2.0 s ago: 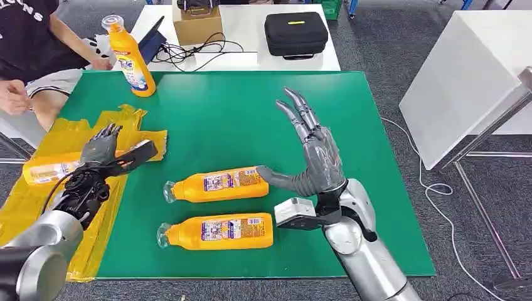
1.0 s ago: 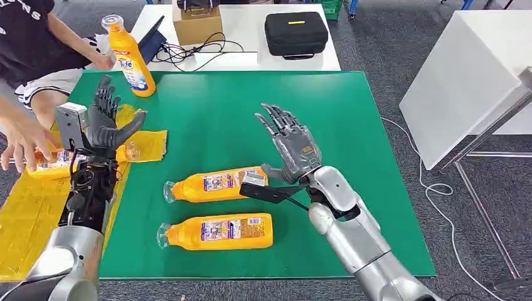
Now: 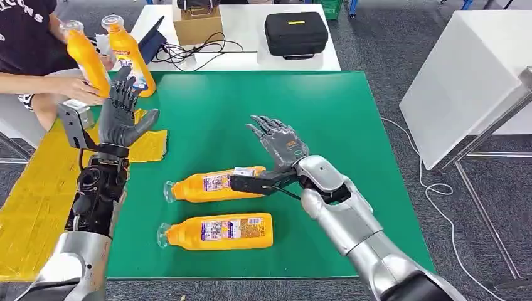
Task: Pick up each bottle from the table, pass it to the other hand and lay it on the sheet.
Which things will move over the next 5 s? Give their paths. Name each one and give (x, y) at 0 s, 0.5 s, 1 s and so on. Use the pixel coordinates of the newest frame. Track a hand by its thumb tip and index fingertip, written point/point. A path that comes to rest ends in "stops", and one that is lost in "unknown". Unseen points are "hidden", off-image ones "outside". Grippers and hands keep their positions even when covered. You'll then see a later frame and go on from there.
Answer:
orange detergent bottle: (219, 185) (219, 185) (219, 185) (219, 185) (219, 185) (219, 185) (226, 188) (227, 189) (223, 160) (259, 122) (283, 101)
left robot hand: (157, 111) (166, 111) (175, 110) (178, 110) (180, 110) (181, 110) (184, 109) (184, 109) (180, 117) (132, 106) (135, 107)
right robot hand: (254, 175)/(246, 126) (253, 184)/(246, 144) (251, 192)/(245, 159) (248, 196)/(241, 163) (248, 200)/(240, 168) (248, 200)/(242, 169) (252, 200)/(249, 170) (253, 200)/(250, 170) (254, 180)/(254, 146) (278, 158)/(285, 127) (297, 148)/(308, 116)
human hand on the left: (88, 81)/(101, 92) (84, 72)/(90, 82) (81, 66)/(82, 74) (81, 71)/(81, 77) (81, 71)/(81, 77) (81, 71)/(81, 77) (81, 71)/(81, 77) (81, 71)/(81, 77) (81, 70)/(82, 77) (79, 69)/(82, 77) (77, 48)/(83, 52)
human hand on the right: (109, 57)/(113, 66) (109, 57)/(114, 66) (109, 58)/(113, 66) (106, 57)/(111, 66) (106, 57)/(111, 66) (106, 57)/(111, 66) (106, 57)/(111, 66) (106, 57)/(111, 66) (106, 57)/(111, 66) (109, 57)/(113, 65) (95, 33)/(103, 44)

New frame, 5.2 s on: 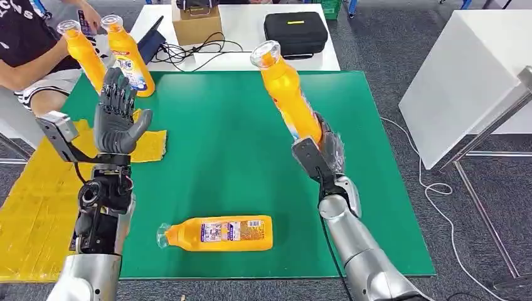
orange detergent bottle: (289, 97) (269, 101) (246, 109) (222, 122) (220, 127) (210, 134) (203, 127) (199, 126) (192, 125) (141, 101) (111, 85)
left robot hand: (150, 111) (194, 126) (208, 133) (216, 141) (217, 147) (221, 146) (221, 141) (218, 139) (210, 136) (175, 104) (145, 86)
right robot hand: (303, 147)/(314, 114) (290, 148)/(299, 110) (273, 151)/(280, 113) (254, 160)/(258, 118) (246, 163)/(253, 119) (237, 167)/(243, 124) (232, 165)/(240, 122) (231, 167)/(237, 124) (227, 168)/(232, 121) (222, 183)/(228, 129) (236, 185)/(256, 123)
human hand on the left: (76, 33)/(84, 36) (73, 25)/(81, 27) (74, 24)/(82, 26) (75, 24)/(83, 26) (78, 4)/(88, 2) (80, 71)/(82, 76) (80, 67)/(83, 72) (80, 67)/(83, 73) (82, 42)/(97, 50) (66, 14)/(76, 18) (56, 2)/(65, 6)
human hand on the right: (86, 17)/(96, 31) (81, 20)/(89, 35) (81, 21)/(89, 35) (81, 24)/(88, 36) (93, 36)/(99, 45) (25, 65)/(18, 76) (23, 66)/(17, 75) (22, 66)/(29, 73) (29, 75)/(12, 87) (10, 65)/(0, 80) (3, 57)/(0, 76)

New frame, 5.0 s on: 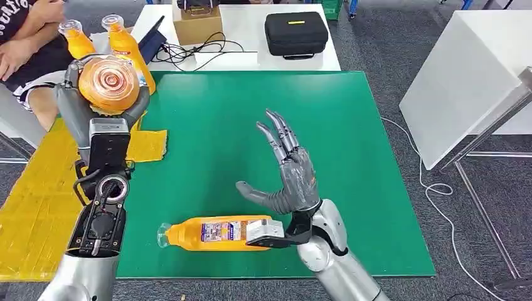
orange detergent bottle: (111, 85) (121, 79) (91, 101) (92, 114) (97, 130) (106, 150) (115, 166) (122, 164) (129, 162) (129, 162) (94, 157)
left robot hand: (145, 86) (141, 104) (112, 119) (113, 131) (117, 146) (123, 165) (134, 174) (156, 145) (121, 120) (115, 125) (119, 141)
right robot hand: (236, 185)/(256, 123) (249, 181)/(274, 118) (257, 178)/(288, 107) (269, 168)/(312, 104) (282, 158)/(335, 104) (282, 156)/(334, 105) (279, 157)/(327, 105) (262, 175)/(290, 111) (238, 208)/(237, 145) (229, 244)/(209, 184) (230, 253)/(210, 196)
human hand on the left: (56, 2)/(65, 6) (55, 8)/(67, 13) (57, 13)/(69, 18) (62, 23)/(72, 29) (66, 34)/(74, 40) (67, 44)/(76, 50) (69, 52)/(77, 57) (67, 47)/(76, 53) (60, 25)/(67, 32) (82, 111)/(78, 137) (78, 131)/(61, 147)
human hand on the right: (3, 57)/(0, 76) (7, 52)/(0, 70) (6, 57)/(0, 74) (11, 67)/(1, 77) (14, 71)/(5, 82) (19, 72)/(9, 82) (23, 73)/(12, 82) (23, 73)/(12, 82) (22, 73)/(8, 81) (14, 67)/(2, 76) (14, 66)/(0, 75)

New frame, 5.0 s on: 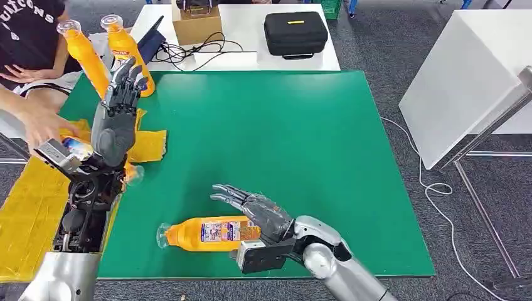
orange detergent bottle: (94, 157) (21, 92) (55, 68) (61, 65) stops
orange detergent bottle: (219, 234) (219, 234) (219, 234) (214, 235) (206, 236) (204, 239) stops
left robot hand: (119, 141) (145, 141) (160, 138) (164, 143) (165, 141) (164, 138) (161, 135) (153, 133) (145, 131) (144, 126) (143, 119)
right robot hand: (230, 253)/(210, 196) (234, 254)/(219, 208) (236, 254)/(223, 211) (233, 254)/(227, 211) (228, 250)/(222, 215) (229, 240)/(223, 214) (232, 228)/(228, 201) (229, 221)/(231, 177) (227, 214)/(234, 152) (204, 249)/(196, 185) (209, 262)/(185, 208)
human hand on the left: (78, 131)/(61, 147) (40, 86)/(56, 108) (61, 85)/(72, 103) (65, 82)/(76, 100) (57, 58)/(66, 67) (51, 44)/(59, 51) (50, 47)/(59, 54) (51, 55)/(60, 63) (52, 64)/(61, 72) stops
human hand on the right: (14, 66)/(0, 75) (14, 67)/(3, 75) (14, 69)/(4, 72) (16, 72)/(8, 77) (14, 72)/(3, 77) (10, 68)/(0, 75) (11, 66)/(2, 76) (17, 67)/(9, 79) (23, 69)/(15, 81) stops

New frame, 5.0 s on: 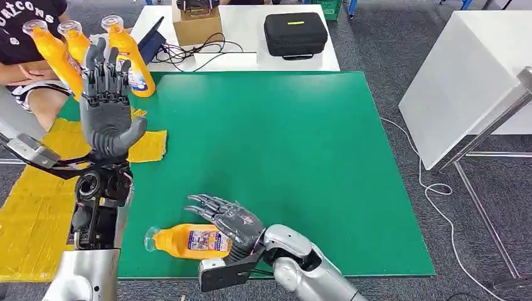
orange detergent bottle: (206, 243) (206, 242) (206, 237) (207, 231) (212, 222) (223, 210) (232, 200) (236, 196) (240, 187) (251, 157) (265, 139)
left robot hand: (143, 119) (144, 124) (144, 124) (144, 123) (142, 123) (139, 124) (137, 126) (138, 130) (138, 133) (137, 134) (145, 126)
right robot hand: (209, 262)/(185, 208) (213, 261)/(197, 216) (216, 257)/(204, 214) (218, 253)/(211, 208) (225, 245)/(222, 200) (239, 232)/(241, 187) (250, 222)/(254, 180) (255, 218)/(258, 182) (260, 211)/(264, 178) (269, 188)/(278, 155) (283, 177)/(293, 141)
human hand on the left: (52, 64)/(61, 72) (52, 65)/(60, 74) (51, 65)/(59, 74) (50, 65)/(57, 75) (50, 66)/(56, 75) (50, 66)/(56, 75) (51, 57)/(58, 66) (54, 37)/(63, 43) (56, 24)/(66, 29) stops
human hand on the right: (23, 69)/(15, 81) (28, 72)/(13, 83) (29, 73)/(13, 83) (30, 74)/(13, 84) (30, 74)/(13, 84) (30, 74)/(13, 84) (26, 73)/(11, 84) (16, 71)/(7, 85) stops

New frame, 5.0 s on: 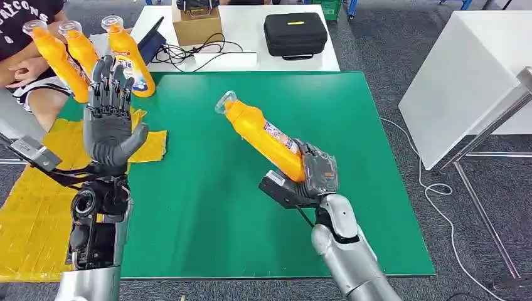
orange detergent bottle: (265, 139) (263, 138) (261, 137) (283, 127) (281, 125) (266, 125) (248, 131) (237, 136) (235, 143) (236, 147) (238, 148)
left robot hand: (145, 126) (181, 128) (216, 130) (220, 139) (229, 150) (236, 153) (235, 150) (230, 145) (231, 145) (235, 147) (242, 150)
right robot hand: (283, 177)/(293, 141) (282, 176)/(295, 137) (280, 174)/(296, 133) (299, 164)/(322, 125) (299, 162)/(320, 122) (287, 163)/(306, 121) (275, 169)/(291, 124) (255, 172)/(270, 133) (251, 179)/(264, 141) (251, 184)/(262, 147) (252, 185)/(263, 147)
human hand on the left: (56, 24)/(66, 29) (56, 24)/(66, 29) (56, 24)/(66, 29) (56, 24)/(66, 29) (56, 24)/(66, 29) (56, 24)/(66, 29) (56, 27)/(66, 34) (49, 57)/(45, 68) (48, 64)/(48, 73) (46, 64)/(47, 73) (40, 67)/(28, 80)
human hand on the right: (12, 69)/(6, 86) (12, 69)/(6, 86) (12, 69)/(6, 86) (12, 69)/(6, 86) (11, 68)/(4, 86) (11, 68)/(4, 84) (11, 69)/(5, 85) (18, 72)/(10, 85) (21, 73)/(12, 86) stops

